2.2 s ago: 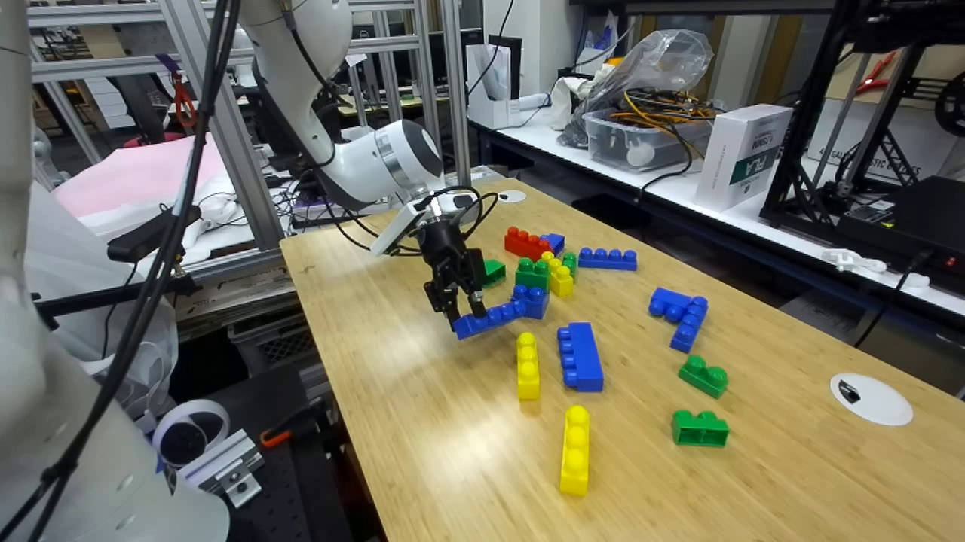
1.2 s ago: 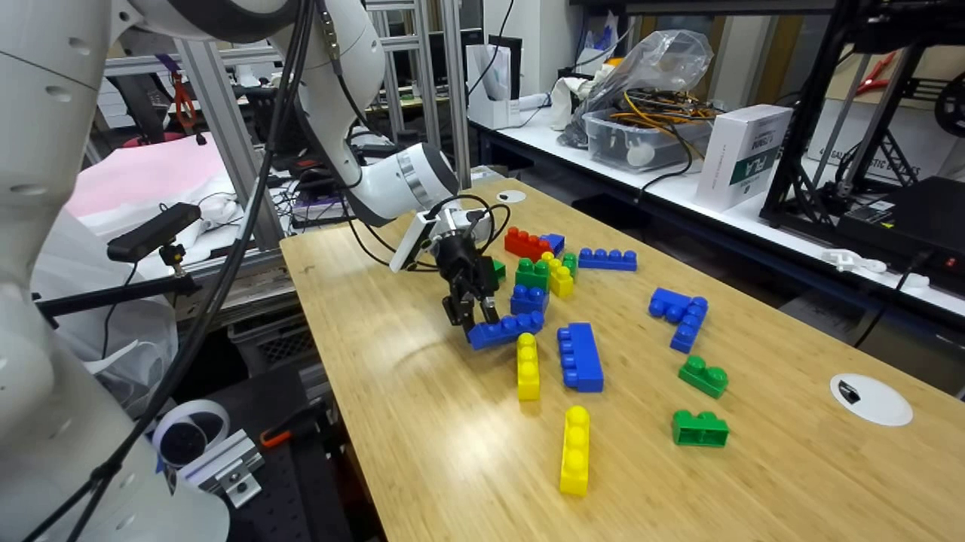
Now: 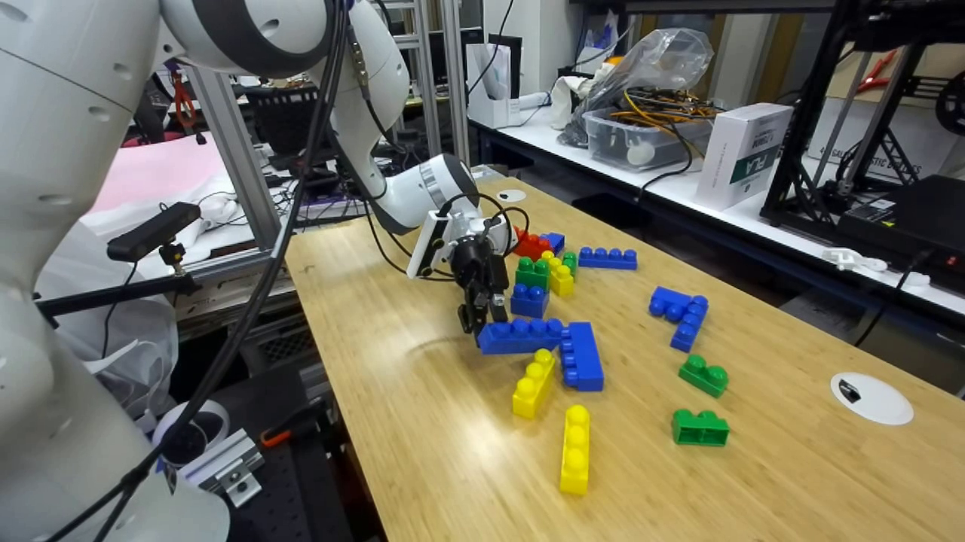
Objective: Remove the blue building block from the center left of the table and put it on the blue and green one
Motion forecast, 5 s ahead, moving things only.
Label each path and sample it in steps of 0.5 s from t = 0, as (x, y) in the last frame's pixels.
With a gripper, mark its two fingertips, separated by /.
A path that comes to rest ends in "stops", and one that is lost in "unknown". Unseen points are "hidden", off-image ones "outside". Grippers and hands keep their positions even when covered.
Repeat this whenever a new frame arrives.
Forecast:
long blue building block: (520, 337) (512, 337) (498, 330) (486, 324) (487, 336) (489, 347) (496, 356) (502, 364) (502, 364) (499, 364) (502, 372)
gripper: (501, 323)/(486, 346) (491, 318)/(475, 344) (481, 317)/(466, 343) (464, 306)/(450, 330) (468, 325)/(452, 348) (470, 327)/(454, 350) (475, 331)/(458, 354) (484, 344)/(466, 367) (484, 344)/(466, 366) (483, 342)/(462, 365) (486, 334)/(456, 365)

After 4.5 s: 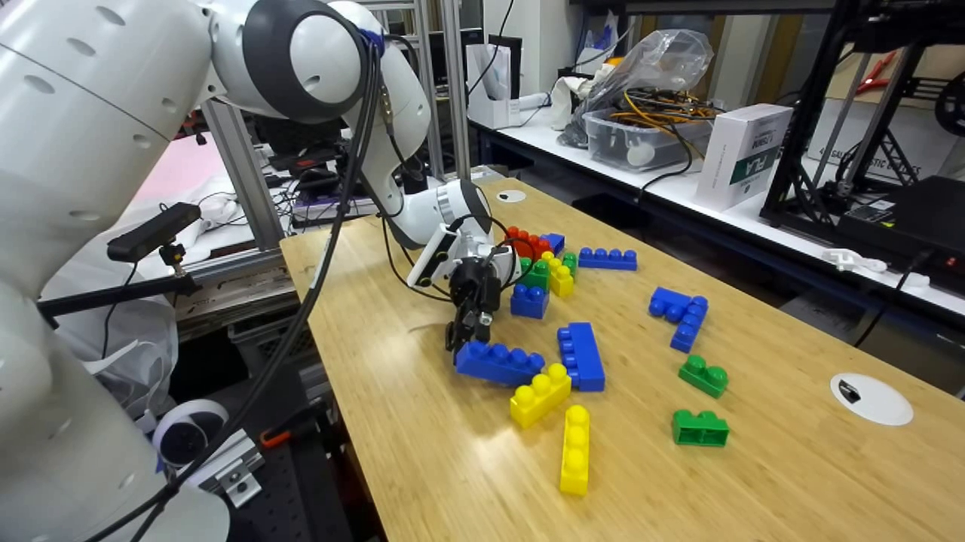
gripper: (483, 342)/(462, 365) (486, 334)/(456, 365) (484, 331)/(450, 358) (473, 301)/(434, 321) (471, 272)/(429, 289) (469, 263)/(424, 271) (475, 277)/(437, 266) (474, 316)/(444, 290) (477, 346)/(456, 310) (470, 362)/(456, 321) (468, 376)/(455, 333)

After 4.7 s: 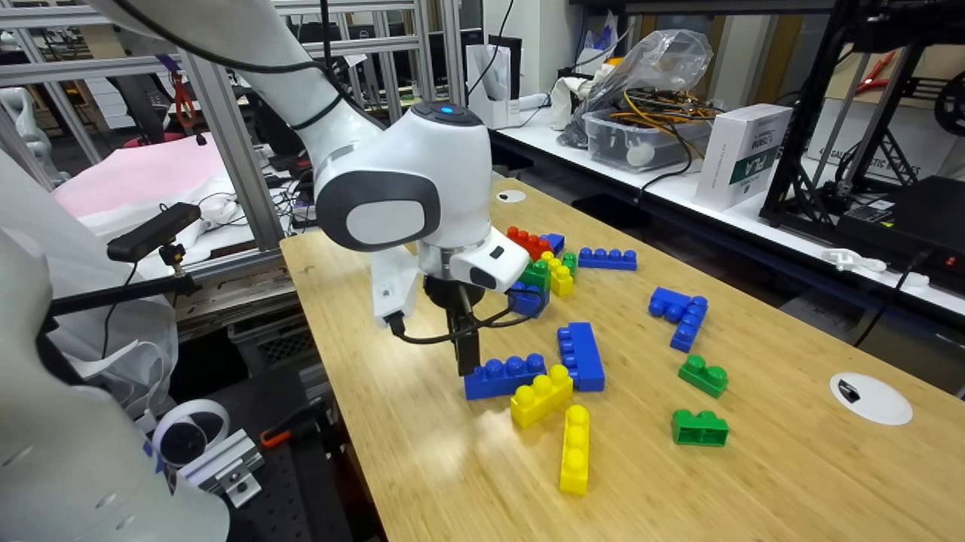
long blue building block: (505, 378) (505, 378) (505, 378) (505, 378) (505, 378) (505, 378) (505, 377) (506, 358) (504, 305) (477, 238) (473, 215)
gripper: (467, 371)/(454, 328) (473, 380)/(460, 337) (477, 390)/(463, 347) (474, 389)/(460, 346) (470, 398)/(458, 354) (470, 402)/(459, 357) (468, 397)/(462, 370) (468, 392)/(464, 375) (473, 335)/(461, 323) (462, 265)/(443, 260) (474, 239)/(452, 240)

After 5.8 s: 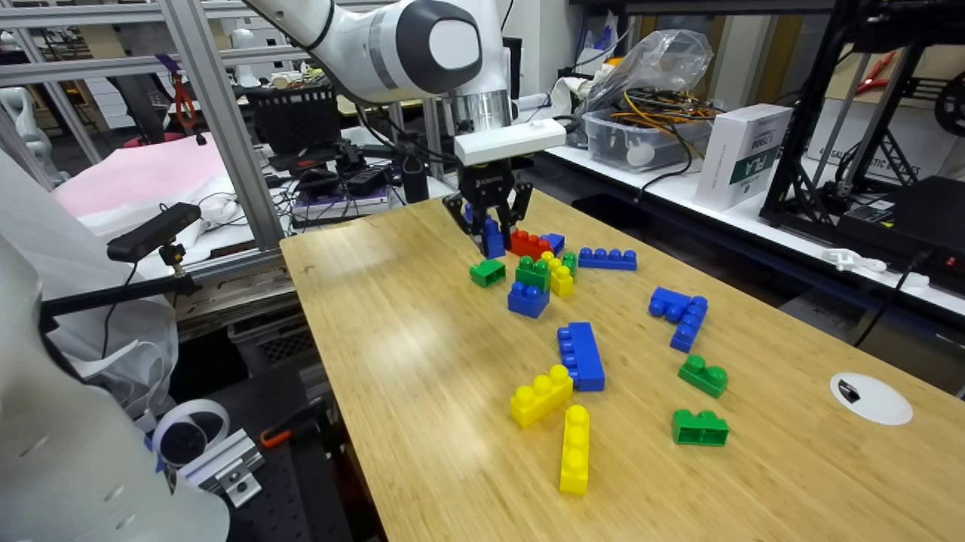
long blue building block: (482, 227) (504, 246) (515, 251) (517, 251) (518, 250) (522, 245) (520, 252) (515, 267) stops
gripper: (506, 247)/(487, 253) (539, 258)/(524, 265) (551, 260)/(539, 268) (551, 260)/(539, 267) (551, 259)/(539, 267) (562, 243)/(553, 252) (560, 251)/(556, 262) (550, 268)/(547, 278) (559, 272)/(556, 283) (556, 271)/(552, 282) (551, 273)/(545, 284)

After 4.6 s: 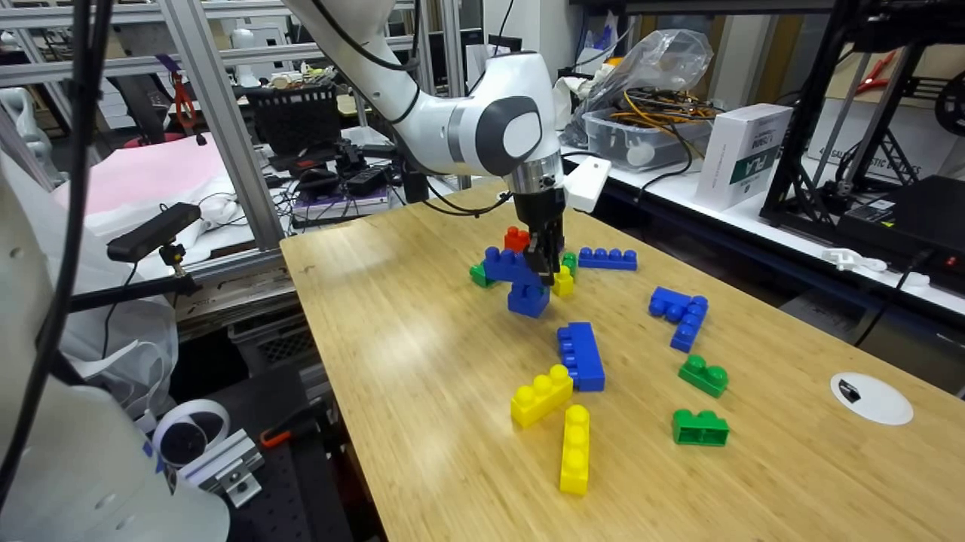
gripper: (554, 271)/(550, 283) (552, 273)/(545, 284) (553, 271)/(546, 282) (551, 281)/(545, 292) (555, 286)/(548, 297) (554, 287)/(547, 297) (554, 293)/(549, 303) (558, 293)/(553, 303) (560, 283)/(553, 299) (562, 255)/(549, 281) (547, 215)/(525, 236)

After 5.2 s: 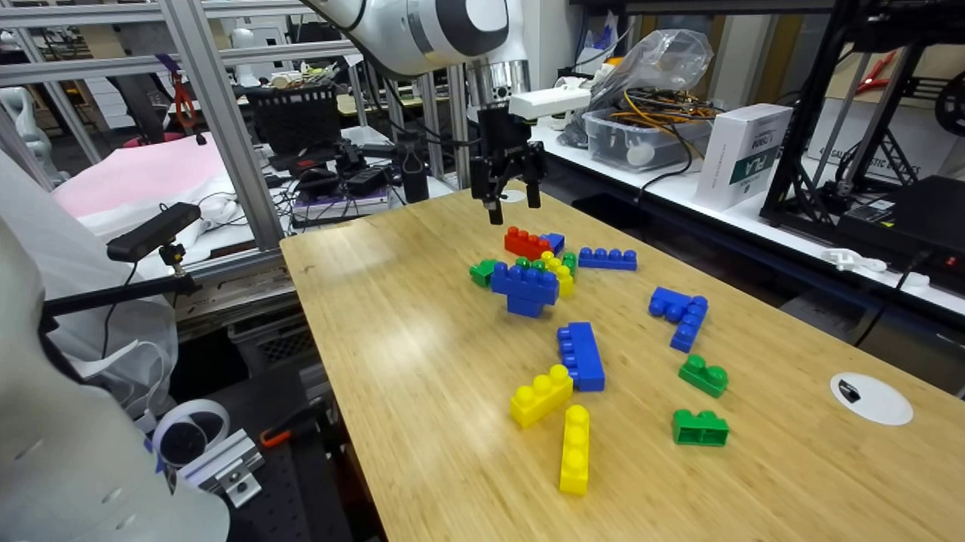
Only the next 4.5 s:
gripper: (535, 208)/(503, 224) (530, 204)/(483, 212) (540, 227)/(496, 225) (523, 232)/(507, 229) (517, 245)/(517, 245) (517, 254)/(517, 253) (517, 261)/(516, 261) (516, 264)/(516, 264) (519, 273)/(519, 273) (520, 273)/(520, 273)

